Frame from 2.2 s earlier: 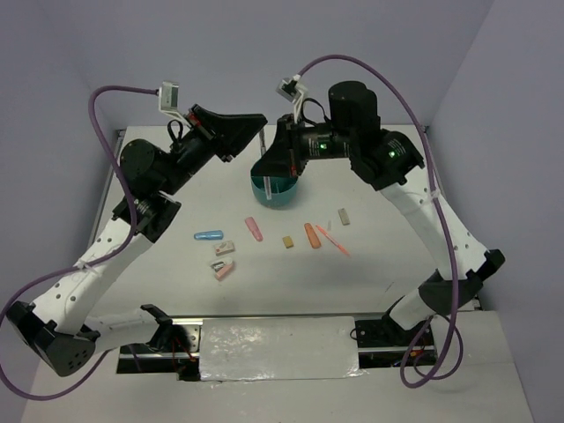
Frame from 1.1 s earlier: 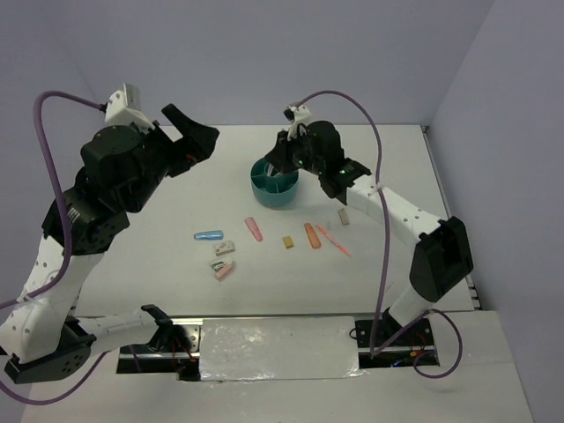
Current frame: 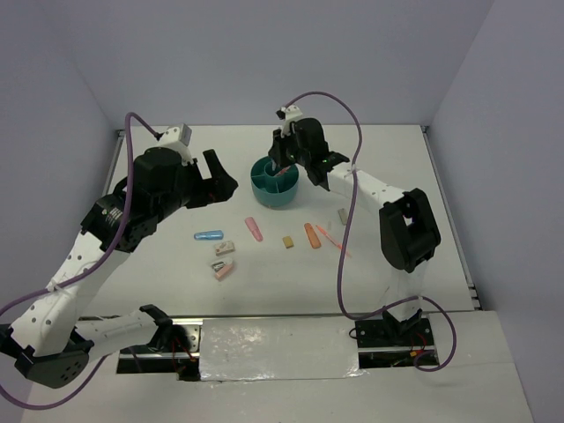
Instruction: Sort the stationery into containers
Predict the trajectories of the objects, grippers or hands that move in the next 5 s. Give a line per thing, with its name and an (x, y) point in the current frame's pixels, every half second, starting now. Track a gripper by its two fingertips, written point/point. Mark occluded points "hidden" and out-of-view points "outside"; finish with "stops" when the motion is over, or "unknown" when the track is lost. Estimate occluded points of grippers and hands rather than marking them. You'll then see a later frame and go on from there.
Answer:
thin orange pen: (333, 241) (333, 241) (333, 241) (333, 240) hidden (344, 228) (343, 227) (342, 226) (342, 226) (341, 228) (333, 231)
robot's left gripper: (205, 187)/(235, 181) (201, 187)/(232, 181) (187, 188)/(219, 182) (201, 198)/(232, 195) (202, 201)/(233, 199) (203, 202)/(234, 201) (204, 201)/(234, 203) (204, 198)/(234, 201) stops
robot's right gripper: (270, 153)/(273, 152) (270, 156)/(284, 150) (322, 192)/(336, 188) (328, 242)/(339, 240) (329, 249)/(339, 247) (328, 230)/(342, 226) (343, 221)/(355, 217) (337, 226)/(348, 223) (339, 230)/(348, 228) (341, 231)/(346, 230) (331, 238)/(335, 236)

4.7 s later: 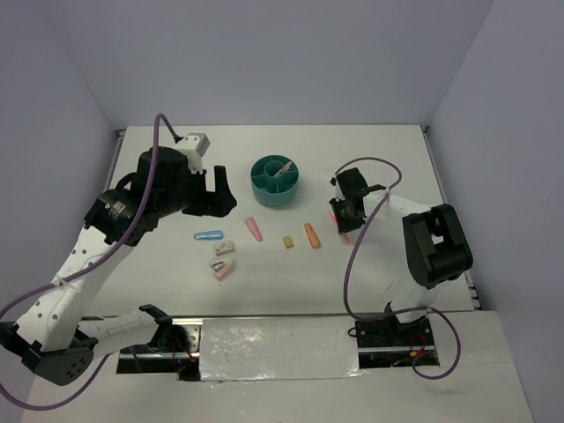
thin orange pen: (340, 228) (330, 233) (347, 217) (382, 212) (387, 227) (383, 234) (383, 235) (385, 232) (385, 230) stops
robot's left gripper: (204, 196)/(235, 201) (201, 196)/(232, 200) (210, 188)/(241, 188) (287, 206)/(309, 203) (315, 224)/(329, 221) (328, 218)/(341, 213) (328, 217)/(339, 213) (330, 216)/(340, 214) (329, 217)/(337, 216) (329, 218)/(337, 217) (328, 223)/(334, 223)
robot's right gripper: (340, 233)/(344, 232) (330, 238)/(331, 238) (333, 218)/(333, 218) (391, 221)/(391, 221) (385, 231)/(385, 231) (381, 238)/(381, 238) (383, 238)/(383, 238) (384, 235)/(384, 235) stops

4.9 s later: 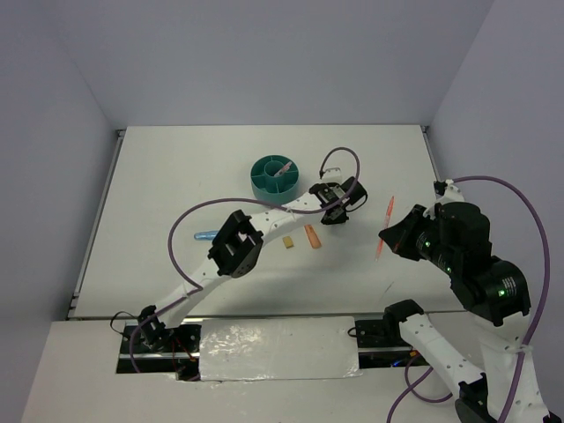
thin orange pen: (384, 227) (383, 227) (382, 227) (382, 227) (378, 229) (364, 234) (333, 240) (300, 228) (267, 215) (247, 207) (250, 207)
clear pen cap: hidden hidden hidden hidden hidden (319, 230) (284, 189) (270, 179) (255, 169) (246, 162) (246, 162)
robot's left gripper: (329, 222)/(335, 221) (326, 226)/(334, 225) (326, 223)/(333, 223) (325, 221)/(330, 221) (326, 223)/(329, 223) (309, 231)/(312, 231) (284, 184)/(287, 183) (243, 155)/(244, 155) (245, 159)/(245, 159) stops
robot's right gripper: (383, 232)/(383, 232) (381, 231)/(381, 231) (381, 231)/(381, 231) (381, 232)/(381, 232) (378, 233)/(378, 233) (368, 234)/(368, 234) (331, 245)/(331, 245) (263, 240)/(263, 240) (248, 212)/(248, 212) (246, 214)/(246, 214) (251, 213)/(251, 213)

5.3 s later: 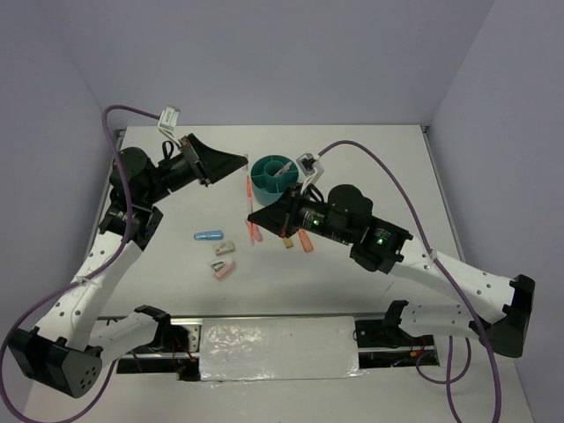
thin orange pen: (250, 210) (249, 209) (249, 208) (250, 207) (250, 206) (248, 201) (246, 187) (243, 173) (242, 165) (242, 161) (241, 157)
clear pen cap: (246, 161) (247, 161) (247, 161) (248, 161) (248, 162) (248, 163) (244, 151) (239, 139) (238, 132) (239, 128) (238, 124)
robot's left gripper: (246, 159)/(246, 158) (246, 158)/(247, 158) (246, 159)/(247, 159) (247, 159)/(248, 159) (247, 160)/(248, 160) (247, 161)/(248, 161) (245, 156)/(246, 156) (247, 146)/(251, 147) (252, 142)/(253, 143) (254, 146)/(254, 147) (253, 141)/(253, 142)
robot's right gripper: (250, 215)/(250, 215) (249, 214)/(249, 214) (249, 212)/(249, 212) (250, 212)/(250, 212) (250, 212)/(250, 212) (248, 205)/(248, 205) (247, 194)/(247, 194) (243, 176)/(243, 176) (245, 177)/(245, 177) (245, 168)/(245, 168) (233, 166)/(236, 162)

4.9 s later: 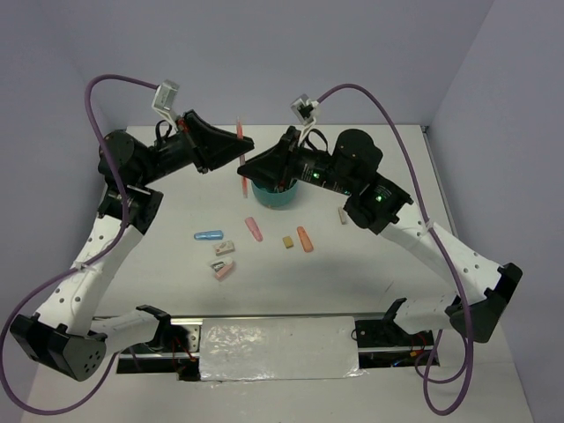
thin orange pen: (241, 158) (241, 155) (242, 156) (241, 157) (235, 152) (227, 153) (233, 157) (256, 168) (274, 157) (280, 152) (282, 163)
clear pen cap: (239, 125) (238, 121) hidden hidden hidden hidden hidden (260, 145) hidden (280, 130) hidden
robot's left gripper: (253, 142)/(253, 143) (251, 137)/(252, 140) (243, 110)/(251, 120) (244, 115)/(250, 118) (243, 117)/(244, 117) (225, 107)/(226, 107) (248, 120)/(249, 121) (186, 81)/(209, 65) (193, 175)/(221, 165) (188, 196)/(216, 188) (188, 200)/(216, 193)
robot's right gripper: (238, 167)/(242, 163) (228, 163)/(229, 162) (231, 167)/(232, 166) (233, 172)/(234, 171) (230, 166)/(231, 165) (214, 160)/(215, 159) (218, 169)/(219, 168) (249, 177)/(251, 176) (273, 156)/(275, 155) (274, 153)/(276, 152) (268, 154)/(277, 151)

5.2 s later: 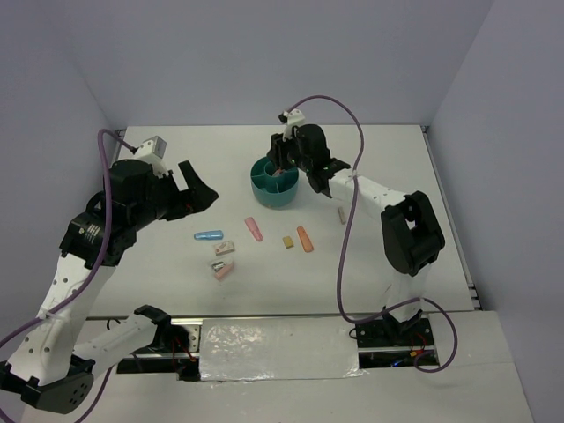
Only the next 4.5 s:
short orange highlighter: (305, 239) (305, 239) (305, 239) (305, 239) (301, 235) (289, 223) (277, 207) (279, 200) (280, 173) (261, 149)
robot's left gripper: (188, 200)/(216, 193) (185, 210)/(216, 202) (195, 210)/(225, 202) (201, 214)/(229, 207) (200, 215)/(229, 208) (247, 191)/(264, 185) (270, 195)/(284, 190) (277, 193)/(280, 192) (276, 160)/(279, 160) (251, 140)/(255, 141)
robot's right gripper: (268, 154)/(278, 150) (301, 141)/(325, 137) (312, 245)/(330, 240) (301, 249)/(317, 243) (305, 244)/(312, 242) (280, 225)/(286, 222) (276, 213)/(282, 209) (278, 208)/(284, 205) (283, 213)/(306, 201) (311, 228)/(335, 214)

